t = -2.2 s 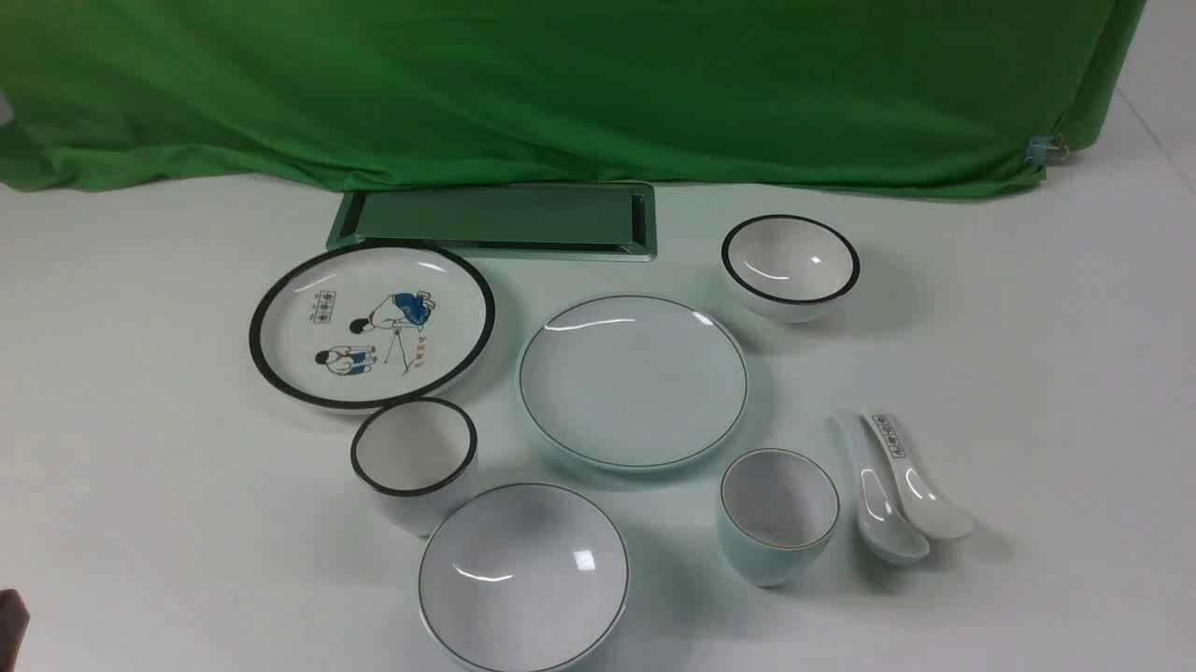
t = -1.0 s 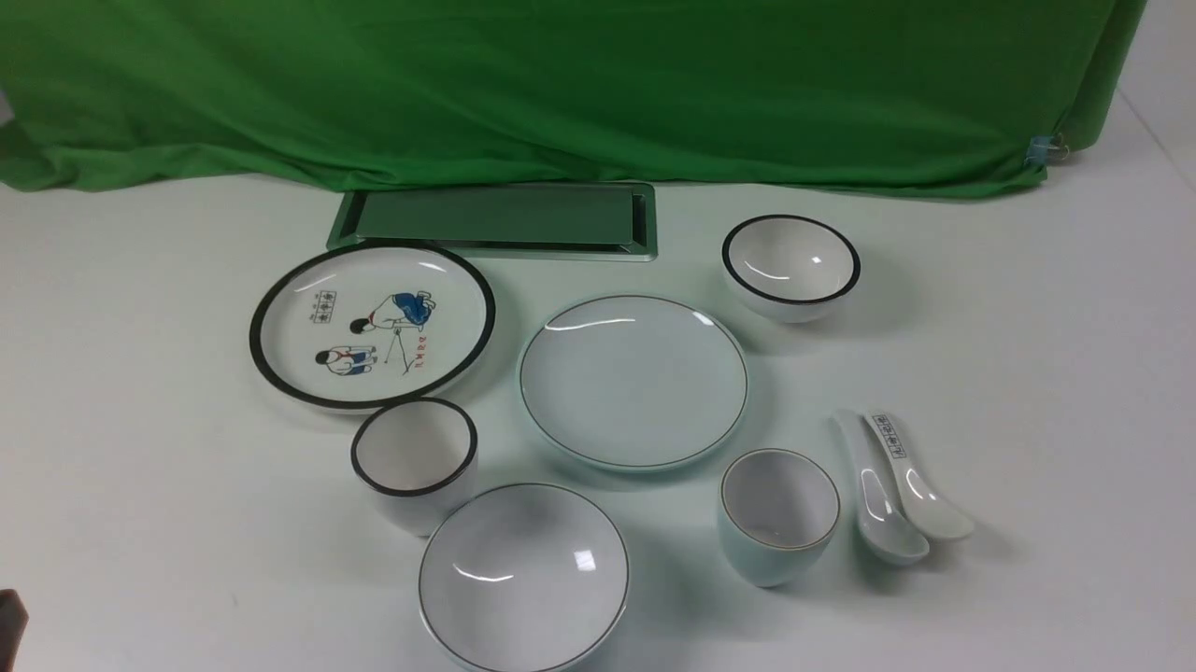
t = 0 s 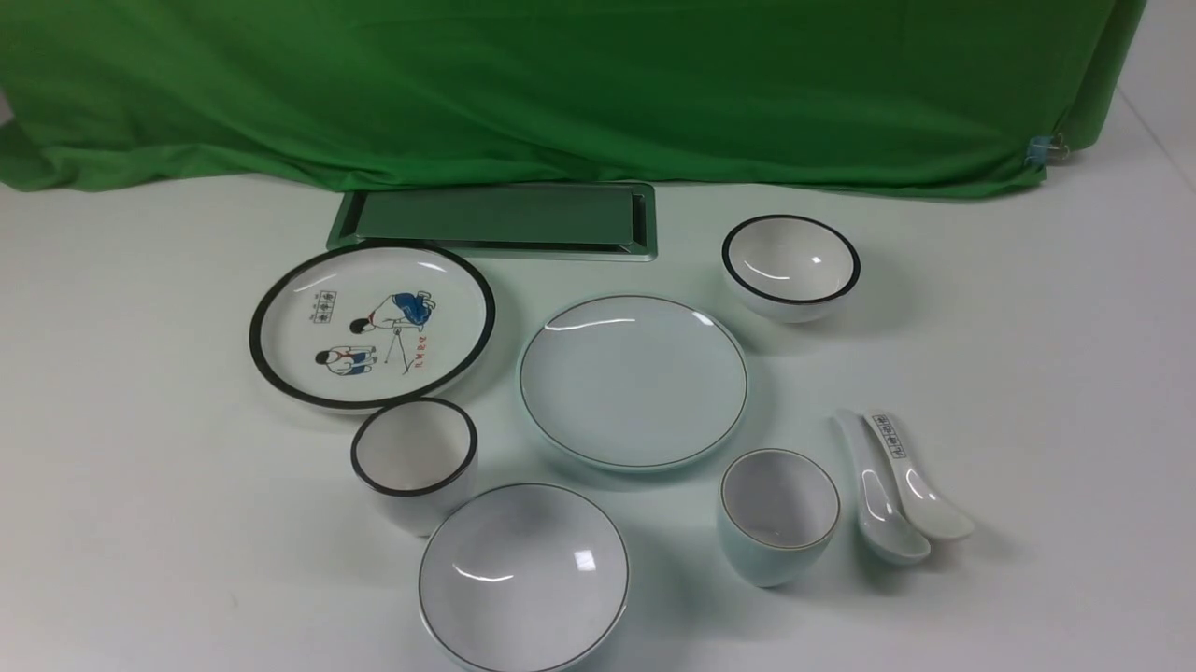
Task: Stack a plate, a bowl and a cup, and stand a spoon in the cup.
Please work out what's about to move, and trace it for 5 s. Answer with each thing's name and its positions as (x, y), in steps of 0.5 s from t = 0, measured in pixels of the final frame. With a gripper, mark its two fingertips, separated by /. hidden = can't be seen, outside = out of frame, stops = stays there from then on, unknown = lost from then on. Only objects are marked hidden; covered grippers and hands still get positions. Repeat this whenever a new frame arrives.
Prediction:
pale blue bowl: (523, 579) (523, 579) (523, 579) (523, 579) (529, 587) (542, 613) (578, 413) (617, 340) (632, 364) stops
pale blue cup: (777, 517) (777, 517) (777, 517) (777, 517) (777, 517) (777, 517) (777, 517) (777, 517) (777, 517) (757, 458) (724, 359)
robot's left gripper: outside outside (121, 482)/(127, 484) (398, 574)/(414, 585) (409, 561)/(485, 591) (460, 596)/(467, 599) (510, 311)/(514, 313) (569, 311)/(572, 312) (558, 318)/(586, 326) (443, 91)/(477, 103) (318, 370)/(318, 370)
robot's right gripper: outside outside outside (1096, 595)/(1098, 593) (1071, 569)/(1073, 567) (1062, 550)/(1066, 546) (1057, 539)/(1063, 535) (1050, 519)/(1056, 515) (996, 469)/(1027, 447) (789, 469)/(833, 426) (775, 434)/(783, 427)

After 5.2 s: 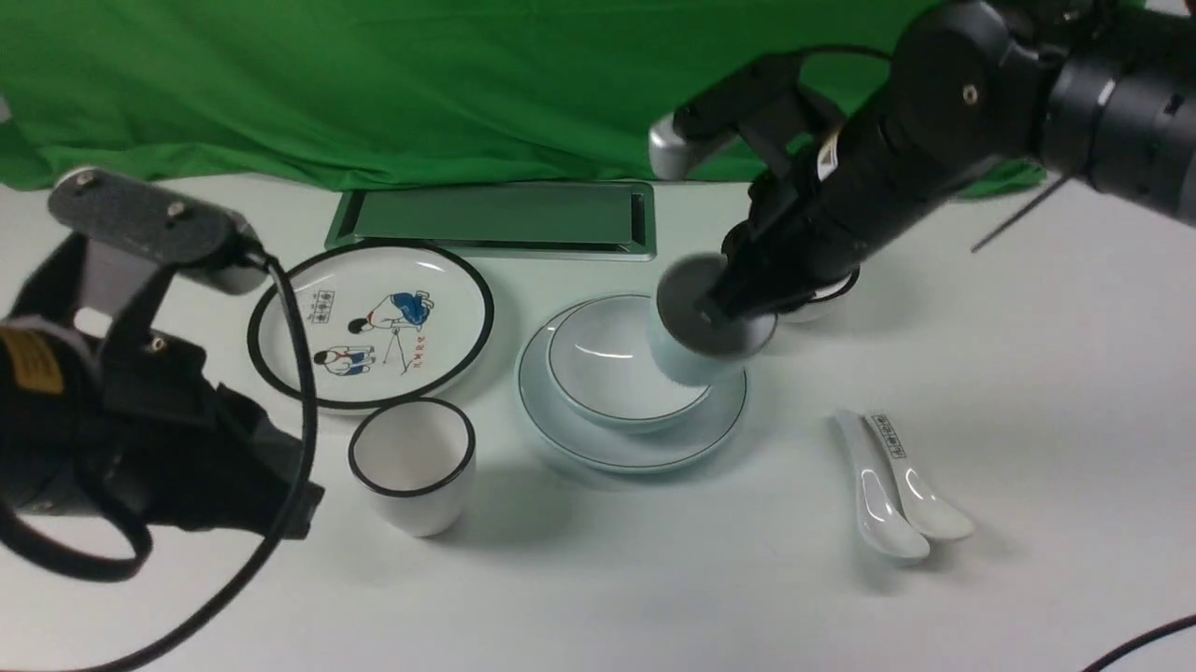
pale blue cup: (710, 319) (685, 325) (660, 332) (635, 338) stops
plain pale blue spoon: (882, 493) (882, 493) (882, 493) (882, 493) (888, 469) (706, 134) (617, 226) (624, 262) (628, 284) stops
white spoon with printed handle: (919, 482) (919, 482) (919, 482) (919, 482) (953, 480) (979, 472) stops
robot's left gripper: (291, 457)/(291, 457) (293, 440)/(294, 440) (300, 367)/(300, 368) (300, 365)/(300, 365) (300, 365)/(300, 365) (300, 364)/(301, 364) (299, 339)/(300, 339) (264, 369)/(264, 369) (2, 465)/(3, 465) outside outside
robot's right gripper: (734, 304)/(742, 297) (651, 317)/(661, 311) (732, 361)/(781, 319) (818, 448)/(874, 422) (826, 428)/(845, 420) (666, 81)/(688, 72) (588, 180)/(608, 170) (613, 237)/(648, 219) (826, 71)/(828, 70) outside outside

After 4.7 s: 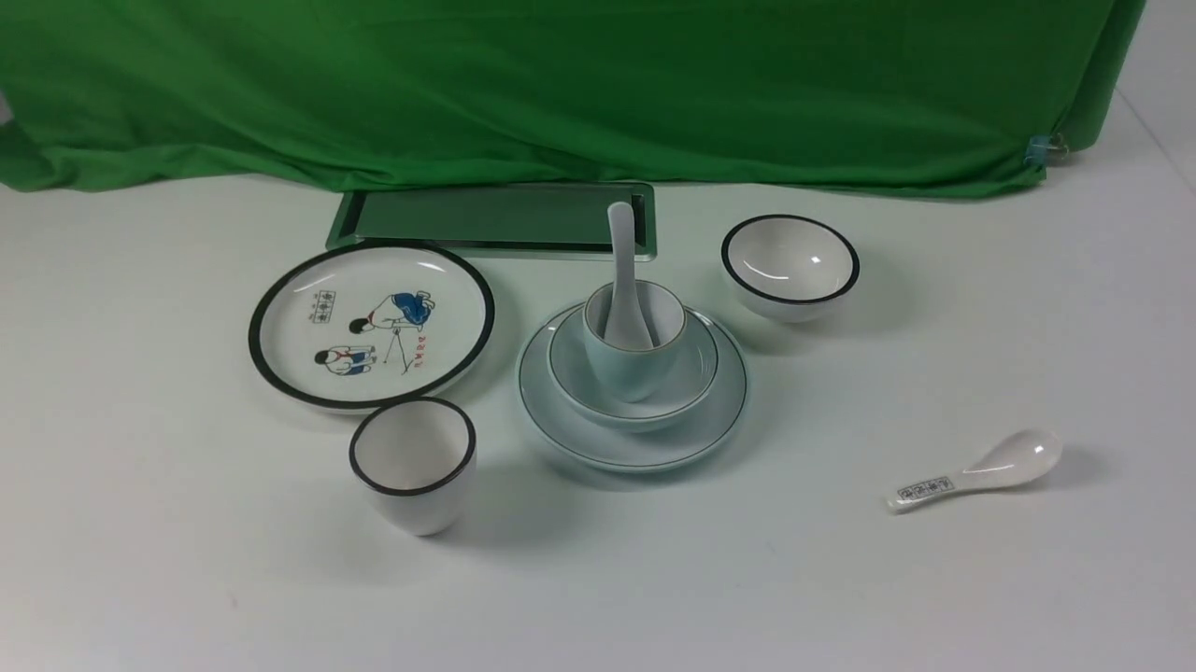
robot's left gripper: outside outside outside outside outside outside outside outside/(2, 607) stops

